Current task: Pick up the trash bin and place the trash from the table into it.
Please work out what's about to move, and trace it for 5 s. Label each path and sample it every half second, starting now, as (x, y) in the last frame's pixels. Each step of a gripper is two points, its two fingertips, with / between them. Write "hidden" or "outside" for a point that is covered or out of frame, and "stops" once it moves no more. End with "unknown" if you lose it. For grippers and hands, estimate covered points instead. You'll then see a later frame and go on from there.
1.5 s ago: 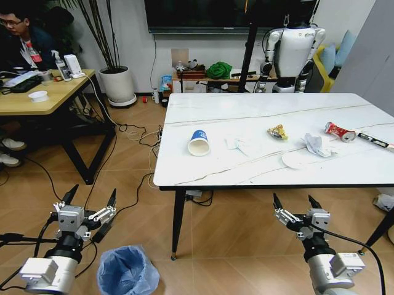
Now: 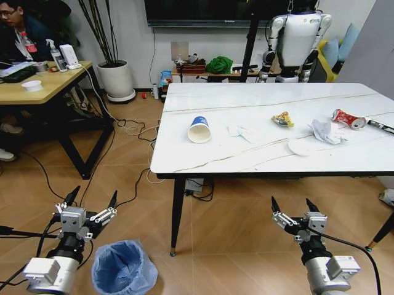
trash bin with blue liner: (124, 269) (123, 267) (122, 266) (121, 265) (119, 264) (118, 263) (117, 261) (115, 260) (114, 259) stops
blue paper cup: (199, 130) (199, 125) (199, 121) (200, 115) (200, 110) (200, 105) (201, 99) (201, 93) (201, 86) (201, 80) (201, 78)
pale blue face mask: (245, 133) (246, 129) (247, 124) (249, 119) (251, 114) (252, 109) (253, 103) (254, 97) (256, 91) (257, 86) (258, 84)
robot's left gripper: (82, 189)/(116, 193) (81, 188)/(114, 192) (80, 188)/(114, 192) (81, 188)/(114, 192) (82, 189)/(116, 193) (83, 188)/(116, 192) (83, 188)/(117, 192) (83, 188)/(117, 192) (83, 189)/(116, 193) (83, 190)/(116, 194) (75, 213)/(104, 215)

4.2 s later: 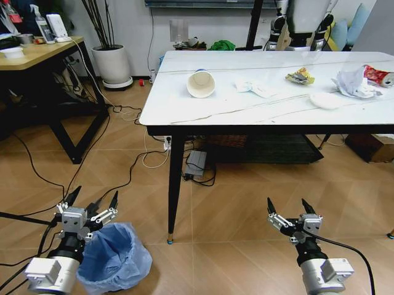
trash bin with blue liner: (114, 258) (113, 257) (112, 257) (112, 257) (113, 257) (114, 257) (116, 256) (118, 256) (123, 253) (128, 251) (129, 254)
robot's left gripper: (83, 189)/(116, 193) (80, 197)/(112, 200) (74, 229)/(101, 231) (70, 245)/(95, 244) (67, 254)/(93, 253) (69, 256)/(90, 255) (78, 254)/(86, 254) (89, 251)/(89, 251) (97, 243)/(97, 243) (95, 237)/(95, 237) (97, 248)/(97, 248)
robot's right gripper: (299, 199)/(270, 199) (299, 200)/(270, 200) (296, 203)/(268, 203) (292, 211)/(266, 210) (291, 212)/(265, 211) (292, 209)/(266, 209) (291, 208)/(265, 208) (292, 208)/(266, 207) (294, 209)/(267, 209) stops

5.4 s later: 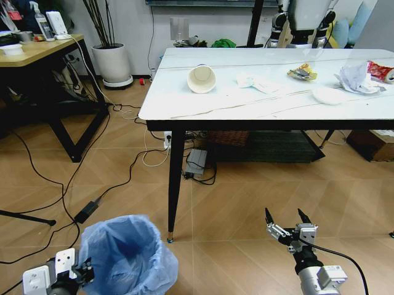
trash bin with blue liner: (128, 259) (136, 253) (135, 252) (136, 252) (138, 253) (140, 253) (142, 251) (147, 251) (158, 261) (165, 270) (165, 268)
blue paper cup: (201, 79) (201, 79) (201, 81) (201, 87) (201, 93) (201, 100) (201, 106) (200, 112) (200, 117) (199, 122) (199, 127)
pale blue face mask: (258, 84) (258, 84) (257, 86) (256, 91) (254, 98) (253, 104) (251, 111) (249, 116) (248, 121) (247, 126) (246, 131)
robot's left gripper: (89, 261)/(89, 261) (101, 246)/(101, 246) (97, 245)/(97, 245) (98, 245)/(98, 245) (101, 245)/(101, 245) (102, 245)/(102, 245) (105, 241)/(105, 241) (111, 238)/(111, 238) (125, 246)/(125, 246) (130, 258)/(130, 258) (128, 252)/(128, 252)

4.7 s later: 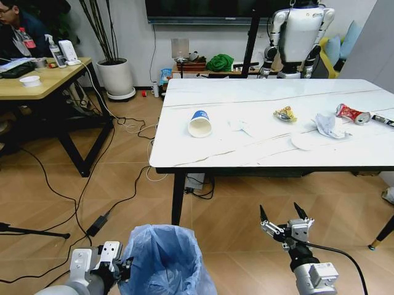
trash bin with blue liner: (166, 273) (164, 265) (164, 264) (166, 266) (166, 267) (168, 265) (169, 264) (171, 262) (167, 259) (165, 259) (163, 258)
blue paper cup: (199, 124) (199, 129) (199, 134) (199, 138) (199, 142) stops
pale blue face mask: (246, 128) (245, 133) (244, 137) (243, 141) (243, 145) stops
robot's left gripper: (132, 259)/(132, 259) (129, 252)/(129, 252) (129, 250)/(129, 250) (131, 251)/(132, 251) (131, 252)/(131, 252) (135, 250)/(135, 250) (134, 248)/(134, 248) (136, 247)/(136, 247) (131, 245)/(131, 245) stops
robot's right gripper: (291, 203)/(262, 206) (291, 203)/(262, 206) (292, 205)/(263, 207) (293, 205)/(264, 206) (292, 205)/(264, 207) (296, 205)/(267, 205) (305, 187)/(276, 183) (294, 160)/(267, 161) (260, 147)/(237, 151) (228, 144)/(208, 148) (211, 146)/(191, 149)

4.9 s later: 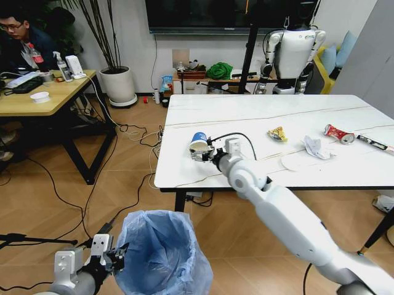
blue paper cup: (199, 145) (199, 145) (200, 144) (192, 165) (178, 201) (164, 237) (160, 250) (156, 264) (155, 272) stops
pale blue face mask: (242, 148) (242, 148) (242, 148) (242, 148) (242, 148) (242, 148) (242, 148) (242, 148) (242, 147) (242, 145) (230, 148)
robot's right gripper: (212, 146)/(192, 149) (211, 144)/(197, 146) (209, 143)/(205, 144) (216, 133)/(216, 133) (178, 181)/(178, 181) (175, 221)/(175, 222) (184, 213)/(172, 228) (246, 130)/(225, 132) (248, 147)/(229, 146) (248, 147)/(236, 147) (244, 148)/(243, 148)

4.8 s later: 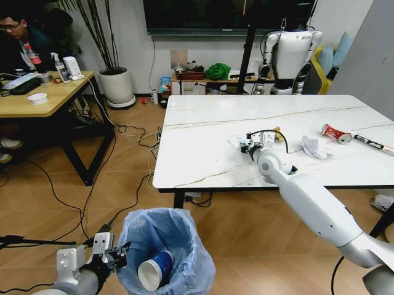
trash bin with blue liner: (166, 256) (166, 256) (167, 256) (171, 255) (177, 251) (176, 251) (176, 250) (174, 251) stops
blue paper cup: (156, 270) (156, 270) (157, 271) (160, 269) (166, 264) (166, 264) (165, 263) (163, 264) (163, 265) stops
pale blue face mask: (240, 144) (214, 155) (188, 165) (176, 207) (166, 225) (169, 229) (176, 234) stops
robot's left gripper: (129, 244)/(129, 244) (130, 244)/(130, 244) (130, 245)/(130, 245) (136, 242)/(136, 242) (142, 235)/(142, 235) (141, 233)/(141, 233) (142, 233)/(142, 233) (138, 235)/(138, 235) (138, 236)/(138, 236) stops
robot's right gripper: (246, 148)/(240, 148) (237, 133)/(237, 133) (196, 168)/(195, 168) (184, 215)/(184, 215) (169, 225)/(168, 225) (176, 218)/(165, 233) (213, 159)/(190, 177) (268, 147)/(242, 155) (299, 143)/(270, 147) (299, 144)/(270, 148) (300, 146)/(271, 150)

